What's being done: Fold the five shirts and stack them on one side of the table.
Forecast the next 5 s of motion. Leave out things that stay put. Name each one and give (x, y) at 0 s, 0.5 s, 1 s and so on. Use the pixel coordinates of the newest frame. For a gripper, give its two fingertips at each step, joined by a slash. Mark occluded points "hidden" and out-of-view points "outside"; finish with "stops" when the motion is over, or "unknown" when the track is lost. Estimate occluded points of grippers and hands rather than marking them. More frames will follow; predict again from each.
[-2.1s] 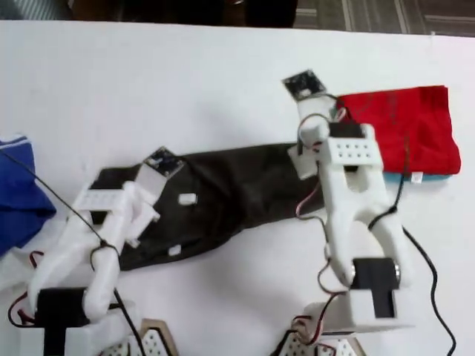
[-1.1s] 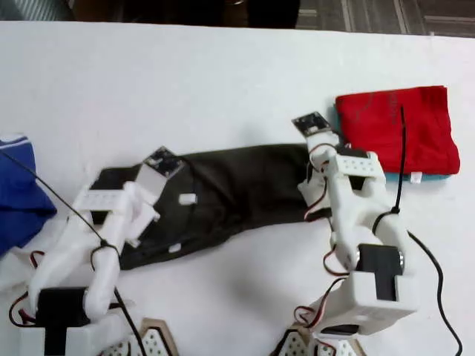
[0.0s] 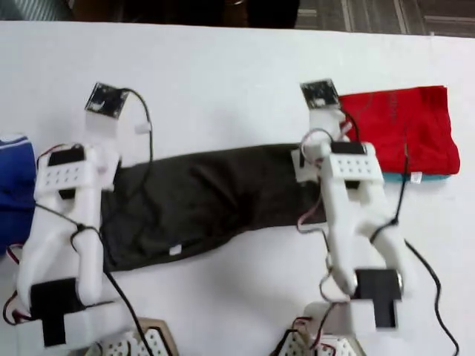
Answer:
dark olive shirt: (206, 202) (206, 202) (206, 202) (206, 202) (208, 201) (208, 201) (207, 201) (199, 200) (183, 201) (219, 197) (236, 195)
left gripper: (106, 197)/(97, 194) (104, 194)/(95, 192) (99, 189)/(88, 187) (110, 234)/(99, 231) (105, 220)/(88, 219) (109, 212)/(90, 217) (103, 209)/(91, 212) (96, 204)/(90, 204) (91, 195)/(84, 196) (179, 182)/(172, 179) (223, 188)/(217, 183)
right gripper: (302, 182)/(311, 181) (292, 166)/(301, 165) (293, 157)/(301, 155) (307, 168)/(315, 165) (315, 200)/(323, 196) (316, 207)/(324, 204) (338, 227)/(346, 226) (352, 247)/(360, 248) (346, 259)/(354, 260) stops

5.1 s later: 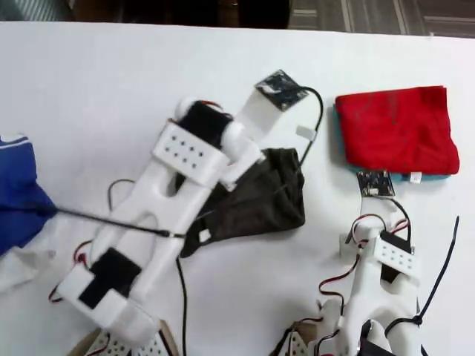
left gripper: (230, 188)/(224, 183) (251, 184)/(245, 179) (262, 176)/(252, 168) (263, 167)/(251, 159) (234, 162)/(227, 158) (239, 174)/(233, 169) (244, 179)/(237, 175) (249, 183)/(242, 179) (246, 184)/(240, 179) (248, 186)/(242, 181) (272, 202)/(266, 197)
right gripper: (346, 260)/(354, 261) (346, 260)/(354, 261) (346, 260)/(354, 261) (346, 260)/(354, 261) (346, 260)/(354, 261) (346, 260)/(354, 261) (350, 258)/(358, 260) (356, 256)/(364, 258) (360, 254)/(368, 257) stops

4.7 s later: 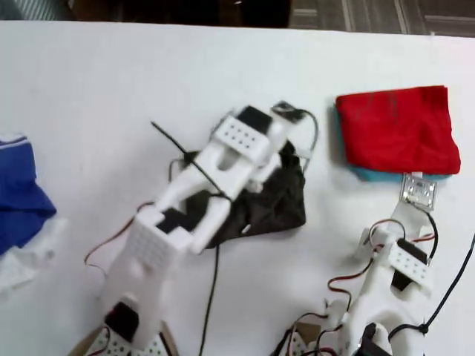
left gripper: (258, 191)/(251, 186) (282, 210)/(276, 205) (276, 205)/(270, 200) (270, 201)/(264, 196) (299, 220)/(293, 215) (273, 195)/(267, 190) (294, 219)/(288, 214) (299, 224)/(293, 219) (295, 214)/(289, 209) (265, 157)/(258, 152) (281, 157)/(270, 150)
right gripper: (360, 254)/(368, 257) (366, 253)/(374, 256) stops

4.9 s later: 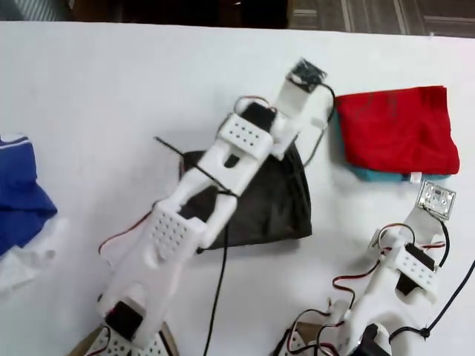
left gripper: (278, 158)/(269, 151) (289, 153)/(277, 145) (291, 162)/(279, 153) (293, 170)/(282, 162) (292, 168)/(281, 159) (248, 145)/(232, 138) (171, 135)/(148, 132) (135, 183)/(104, 183) (132, 209)/(99, 210) stops
right gripper: (370, 254)/(377, 257) (370, 254)/(377, 257) (370, 254)/(377, 257) (370, 254)/(377, 257) (368, 253)/(376, 257) (367, 253)/(376, 257) (351, 235)/(360, 238) (306, 196)/(318, 196) (280, 180)/(299, 178) (275, 179)/(298, 177) (274, 178)/(296, 176)

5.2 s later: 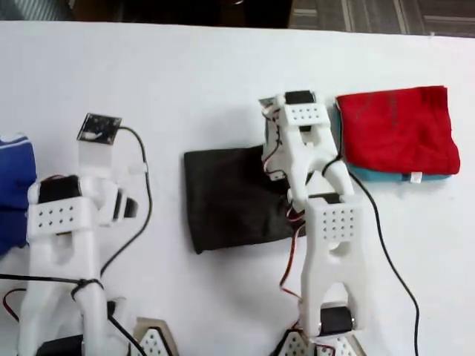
dark olive shirt: (247, 195) (247, 195) (247, 195) (247, 195) (280, 172) (313, 149) (355, 133) (399, 129) (399, 127) (399, 124) (399, 123)
left gripper: (133, 210)/(99, 211) (133, 208)/(99, 210) (133, 208)/(99, 210) (133, 208)/(99, 210) (132, 205)/(99, 207) (131, 201)/(98, 204) stops
right gripper: (273, 178)/(296, 176) (269, 172)/(292, 168) (265, 185)/(288, 181) (264, 186)/(276, 183) (292, 170)/(303, 167) (321, 154)/(330, 151) (365, 141)/(374, 139) (422, 133)/(430, 133) (429, 130)/(437, 130) (435, 126)/(443, 127) (439, 122)/(448, 125)

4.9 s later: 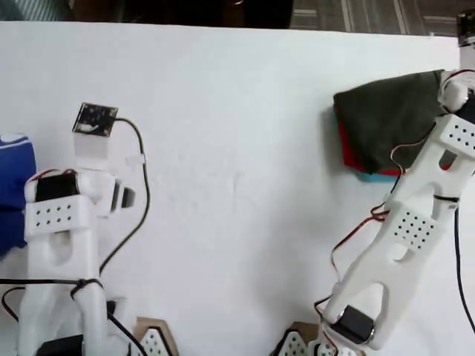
blue shirt with white trim: (13, 197) (13, 197) (13, 197) (13, 197) (13, 197) (13, 197) (17, 190) (27, 171) (92, 173) (139, 198) (158, 208)
left gripper: (131, 200)/(98, 202) (132, 202)/(99, 205) (133, 205)/(99, 207) (102, 204)/(69, 209) (38, 205)/(14, 218) (11, 219)/(1, 232) (21, 213)/(11, 218) (45, 171)/(36, 173) (121, 153)/(109, 151) (156, 174)/(132, 170) (145, 179)/(114, 176)
right gripper: (440, 122)/(448, 125) (436, 122)/(447, 125) (432, 121)/(447, 126) (441, 117)/(458, 123) (442, 148)/(459, 154) (405, 226)/(422, 230) (380, 261)/(397, 263) (365, 268)/(381, 268) (363, 267)/(378, 266) (359, 262)/(374, 261) (354, 258)/(369, 258)

